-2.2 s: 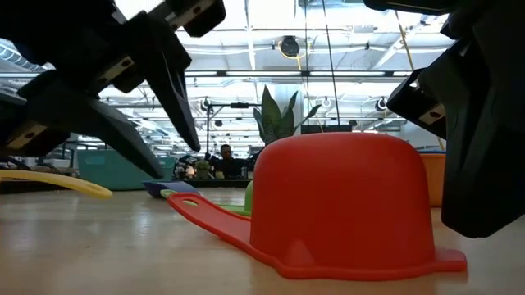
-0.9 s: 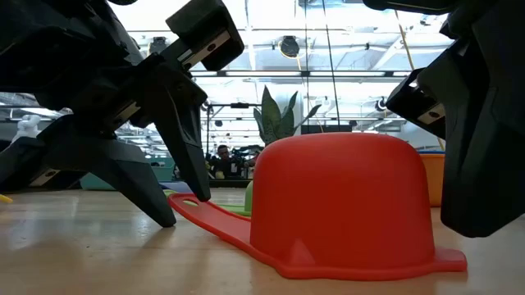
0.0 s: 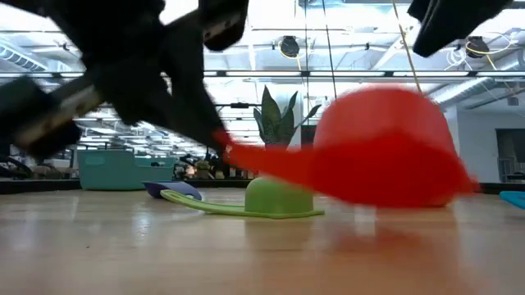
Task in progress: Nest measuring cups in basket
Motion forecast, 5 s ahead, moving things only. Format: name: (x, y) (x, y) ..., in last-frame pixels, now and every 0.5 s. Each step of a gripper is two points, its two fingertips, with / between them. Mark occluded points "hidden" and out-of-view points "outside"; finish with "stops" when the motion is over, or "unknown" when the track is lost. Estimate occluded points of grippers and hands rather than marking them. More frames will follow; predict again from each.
red measuring cup: (367, 149) (363, 15) (388, 55) (408, 94) (412, 112) (412, 122) (409, 132) (411, 151) (412, 166) stops
robot's left gripper: (227, 144)/(226, 144) (283, 16)/(283, 16) (350, 13)/(350, 13) (350, 90)/(350, 90) (354, 98)/(354, 97) (355, 107)/(355, 107) (352, 127)/(352, 124) (350, 133)/(355, 122) (383, 87)/(399, 79) (425, 172)/(442, 176) (393, 167)/(406, 173)
robot's right gripper: (438, 37)/(429, 49) outside outside outside outside outside outside outside outside outside outside

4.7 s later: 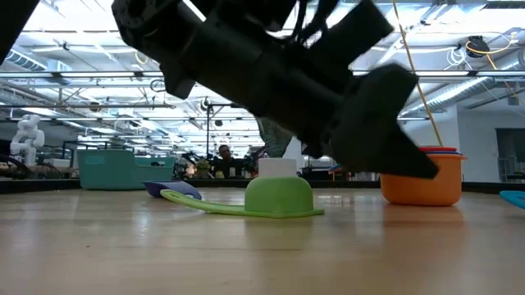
red measuring cup: (413, 166) (416, 166) (416, 166) (415, 166) (411, 166) (398, 162) (391, 162) (390, 165) (396, 165) (402, 165) (406, 165)
orange measuring cup: (413, 179) (415, 179) (414, 179) (413, 179) (411, 179) (399, 176) (392, 176) (391, 179) (398, 179) (405, 179) (409, 179)
dark blue measuring cup: (411, 171) (414, 171) (414, 171) (413, 171) (410, 171) (398, 168) (391, 168) (390, 170) (397, 170) (404, 170) (408, 170)
robot's left gripper: (416, 163)/(431, 169) (381, 165)/(393, 173) (365, 158)/(375, 164) (365, 163)/(374, 170) (360, 162)/(368, 168) (363, 141)/(371, 145) (335, 113)/(340, 115) (337, 170)/(341, 173) (367, 154)/(371, 152) (345, 175)/(348, 178) (356, 161)/(360, 162)
robot's right gripper: outside outside outside/(397, 0) (408, 115)/(409, 115) (430, 161)/(430, 161) (422, 171)/(422, 171) (422, 171)/(422, 171) (415, 168)/(415, 168) (410, 165)/(410, 165) (410, 165)/(410, 165) (398, 161)/(398, 161)

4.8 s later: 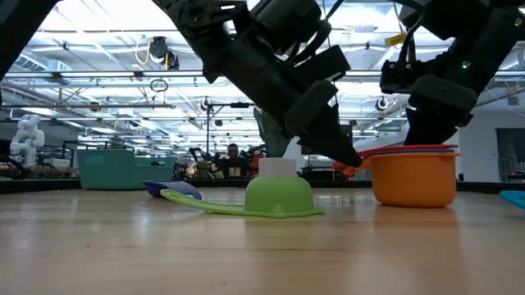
red measuring cup: (406, 165) (406, 165) (406, 165) (406, 165) (406, 165) (404, 165) (401, 165) (381, 166) (366, 167) stops
orange measuring cup: (409, 179) (408, 179) (406, 179) (406, 179) (406, 179) (406, 179) (402, 179) (382, 178) (366, 178) stops
dark blue measuring cup: (409, 170) (407, 170) (406, 170) (406, 170) (406, 170) (406, 170) (402, 171) (382, 171) (366, 172) stops
robot's left gripper: (355, 162)/(359, 164) (358, 158)/(363, 159) (348, 166)/(352, 168) (357, 161)/(360, 161) (353, 159)/(357, 161) (292, 77)/(292, 72) (265, 61)/(265, 56) (267, 58)/(267, 53) (258, 51)/(256, 44) outside (156, 19)/(144, 7)
robot's right gripper: (403, 163)/(403, 163) (396, 160)/(396, 160) (398, 156)/(398, 156) (436, 139)/(436, 139) (455, 110)/(455, 110) (445, 127)/(445, 127) (459, 169)/(459, 169) (427, 171)/(427, 171) (435, 163)/(435, 163) (474, 144)/(474, 144) (475, 159)/(471, 166)

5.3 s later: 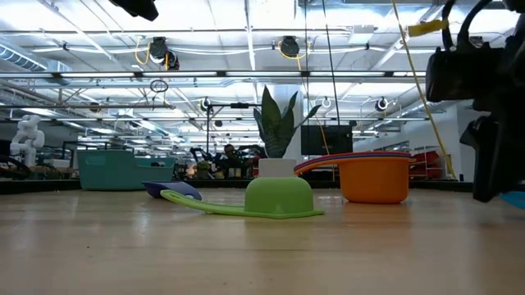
turquoise measuring cup: (517, 199) (517, 199) (517, 200) hidden (507, 157) (399, 82) (356, 55) (314, 29) (297, 33) (275, 14) hidden
robot's left gripper: (156, 18)/(144, 7) (157, 17)/(144, 6) (159, 16)/(146, 4) (159, 15)/(146, 4) outside outside outside outside outside outside outside
robot's right gripper: (500, 178)/(487, 190) (521, 184)/(503, 206) outside outside (444, 102)/(444, 102) (380, 30)/(380, 30) outside outside outside outside outside

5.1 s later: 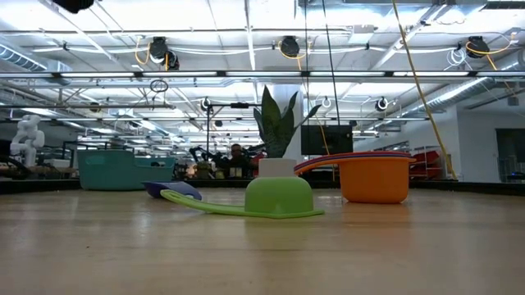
turquoise measuring cup: hidden hidden hidden hidden hidden (324, 32) (325, 59) (323, 66) (321, 65) (321, 61) (326, 63)
robot's left gripper: outside outside outside outside outside outside outside (267, 10)/(269, 10) (275, 29)/(276, 28) stops
robot's right gripper: outside outside outside outside (345, 11)/(345, 11) (360, 67)/(360, 67) (363, 87)/(363, 87) (364, 93)/(364, 93) (362, 92)/(362, 92) (359, 89)/(359, 89) (394, 97)/(395, 98)

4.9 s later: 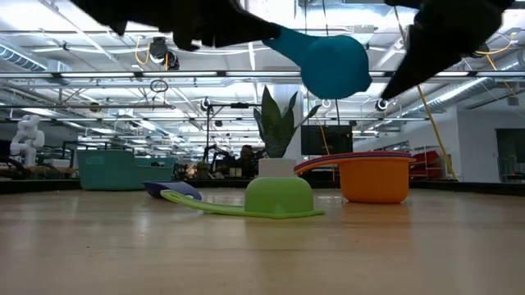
turquoise measuring cup: (326, 62) (325, 70) (352, 103) (359, 115) (360, 117) (360, 119) (360, 120) (361, 121) (362, 122) (366, 120) (366, 120)
robot's left gripper: (281, 31)/(281, 31) (272, 32)/(272, 32) (314, 78)/(313, 78) (316, 83)/(316, 84) (316, 87)/(316, 88) (319, 82)/(319, 83) (318, 86)/(318, 88) (323, 81)/(323, 83) (322, 87)/(322, 89) (323, 84)/(323, 86) (326, 84)/(325, 86)
robot's right gripper: (387, 97)/(387, 97) (432, 84)/(432, 84) (443, 64)/(443, 64) (443, 65)/(443, 65) (436, 59)/(436, 59) (434, 56)/(434, 56) stops

